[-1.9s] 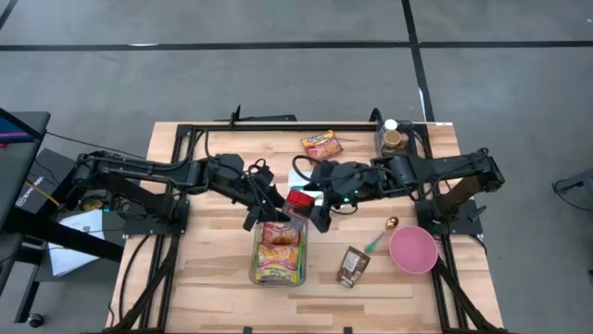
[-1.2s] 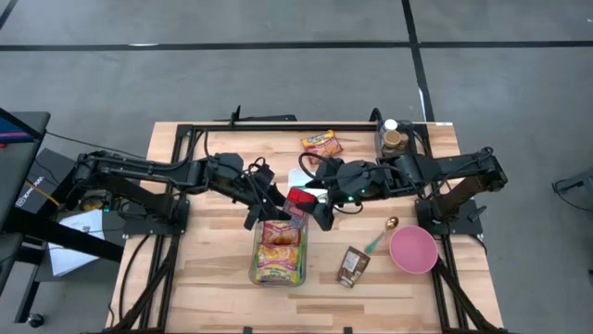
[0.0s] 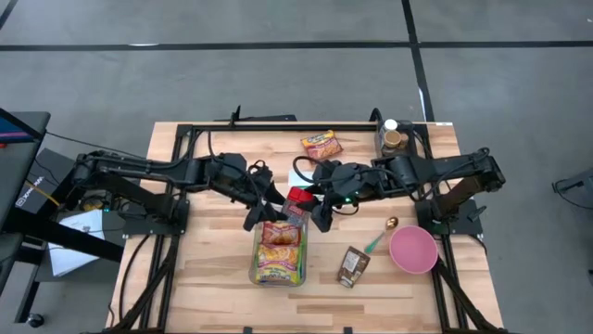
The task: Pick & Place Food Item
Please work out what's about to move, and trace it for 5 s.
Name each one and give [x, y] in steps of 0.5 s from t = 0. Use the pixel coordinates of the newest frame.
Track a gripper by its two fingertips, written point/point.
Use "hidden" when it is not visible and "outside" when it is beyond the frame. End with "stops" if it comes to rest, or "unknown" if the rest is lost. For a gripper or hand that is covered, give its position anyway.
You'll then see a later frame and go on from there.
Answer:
red-capped spice bottle: [296, 207] [302, 212] [341, 202] [376, 188] [398, 172] hidden hidden hidden hidden hidden hidden
robot's left gripper: [287, 210]/[285, 222] [272, 193]/[269, 211] [259, 184]/[259, 202] [259, 179]/[261, 197] [264, 185]/[267, 201] [266, 176]/[269, 191] [266, 172]/[269, 187] stops
robot's right gripper: [299, 205]/[305, 194] [304, 210]/[309, 198] [337, 201]/[344, 190] [379, 182]/[390, 175] [395, 171]/[407, 167] [416, 149]/[430, 146] [413, 143]/[425, 140] [412, 143]/[424, 141] [410, 145]/[423, 144] [407, 145]/[419, 144] [404, 146]/[416, 144]

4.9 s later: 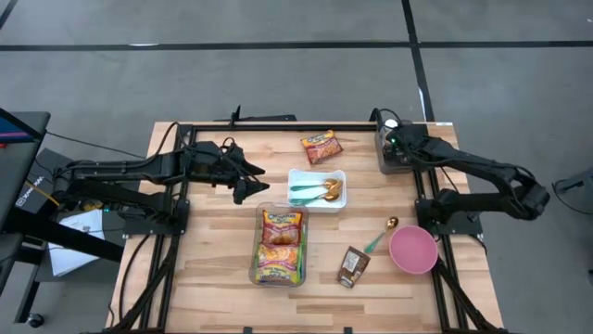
robot's left gripper: [265, 173]/[270, 186] [265, 173]/[270, 186] [265, 173]/[270, 186] [265, 172]/[269, 186] [267, 173]/[270, 189] [268, 176]/[269, 193] [269, 178]/[270, 195] [271, 176]/[271, 193] [271, 176]/[270, 193] [271, 176]/[270, 193] [271, 181]/[270, 200]
robot's right gripper: [404, 145]/[416, 144] [403, 146]/[418, 144] [408, 140]/[424, 140] [395, 150]/[407, 150] [395, 164]/[396, 162] [395, 166]/[396, 164] [393, 160]/[395, 160] [364, 161]/[366, 163] [342, 185]/[350, 190] [357, 175]/[372, 173] [364, 193]/[382, 190]

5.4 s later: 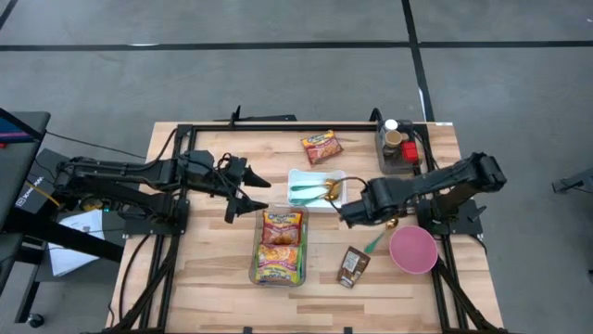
clear plastic bin: [279, 245] [279, 245] [279, 245] [279, 245] [279, 245] [279, 247] [279, 252] [283, 261] stops
red ramen packet: [282, 228] [282, 228] [282, 228] [282, 228] [282, 228] [281, 230] [279, 235] [282, 244] stops
yellow ramen packet: [278, 263] [278, 263] [278, 263] [278, 263] [278, 263] [278, 266] [279, 271] [284, 281] stops
robot's right gripper: [373, 213]/[391, 210] [366, 224]/[382, 223] [359, 243]/[376, 243] [357, 246]/[374, 250] [349, 247]/[365, 251] [352, 249]/[367, 253] [347, 245]/[363, 248] [347, 247]/[363, 249] [341, 229]/[358, 233] [362, 213]/[379, 209] [371, 221]/[375, 204]

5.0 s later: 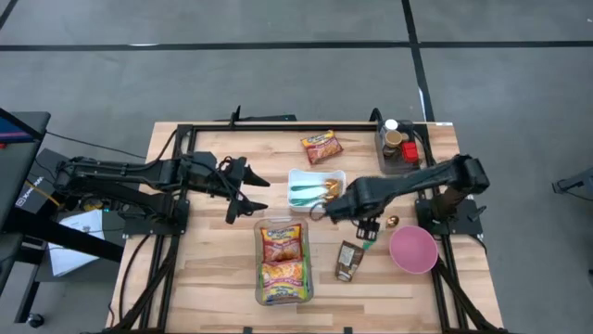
gold spoon with teal handle: [381, 233] [381, 233] [381, 233] [381, 233] [381, 233] [381, 233] [380, 232] [379, 230] [377, 229] [370, 230] [361, 231]
robot's left gripper: [270, 186]/[268, 206] [269, 187]/[267, 207] [270, 187]/[268, 205] [270, 187]/[269, 205] [270, 187]/[269, 205] [270, 190]/[268, 208] [270, 193]/[266, 211] [269, 199]/[264, 217] [268, 203]/[263, 221] stops
robot's right gripper: [371, 221]/[375, 204] [378, 236]/[377, 220] [390, 236]/[388, 220] [382, 240]/[382, 223] [384, 244]/[382, 228] [386, 235]/[386, 219] [383, 229]/[383, 214] [381, 225]/[382, 215] [381, 226]/[381, 221] [373, 224]/[373, 224] [362, 231]/[362, 230]

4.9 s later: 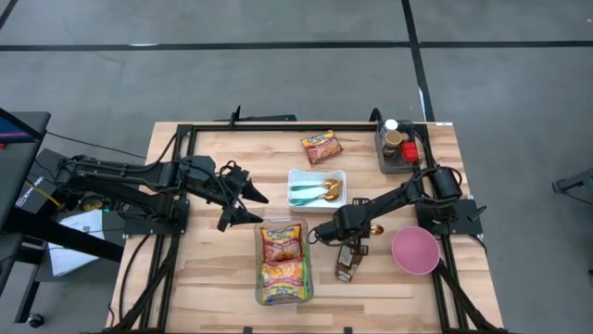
gold spoon with teal handle: [361, 231] [361, 231] hidden hidden [318, 193] stops
robot's left gripper: [268, 203]/[263, 221] [269, 203]/[263, 220] [269, 202]/[264, 219] [266, 205]/[262, 222] [241, 221]/[237, 237] [237, 213]/[234, 229] [239, 212]/[237, 226] stops
robot's right gripper: [364, 229]/[364, 229] [364, 229]/[364, 229] [362, 230]/[362, 230] [333, 204]/[333, 204] [311, 181]/[311, 181] [313, 166]/[313, 166] [315, 173]/[315, 173] [321, 178]/[321, 178] stops

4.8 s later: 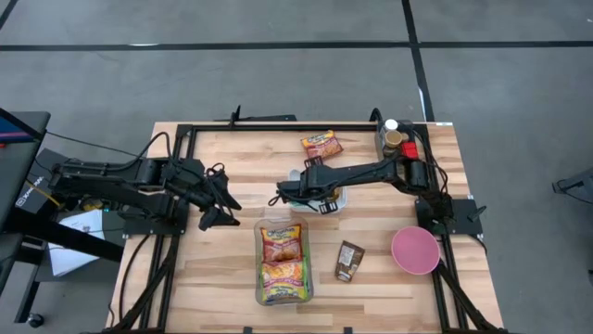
clear plastic bin: [283, 261] [283, 261] [283, 261] [283, 261] [286, 259] [291, 255] [294, 254] stops
red ramen packet: [282, 244] [282, 244] [282, 244] [282, 244] [285, 242] [290, 238] [292, 237] stops
yellow ramen packet: [284, 281] [284, 281] [284, 281] [284, 281] [286, 278] [291, 274] [293, 273] stops
robot's left gripper: [241, 210]/[240, 224] [241, 209]/[240, 223] [228, 256]/[226, 264] [237, 296]/[237, 297] [253, 283]/[253, 283] [264, 266]/[264, 266] [269, 259]/[269, 259] [265, 254]/[265, 254] [262, 240]/[262, 240] [249, 207]/[249, 207] [243, 198]/[243, 198]
robot's right gripper: [323, 181]/[323, 180] [325, 181]/[324, 177] [334, 164]/[334, 164] [338, 177]/[338, 177] [336, 182]/[336, 182] [335, 183]/[335, 183] [333, 182]/[333, 182] [331, 183]/[331, 183] [332, 185]/[332, 185] [361, 197]/[361, 197] [363, 205]/[363, 205]

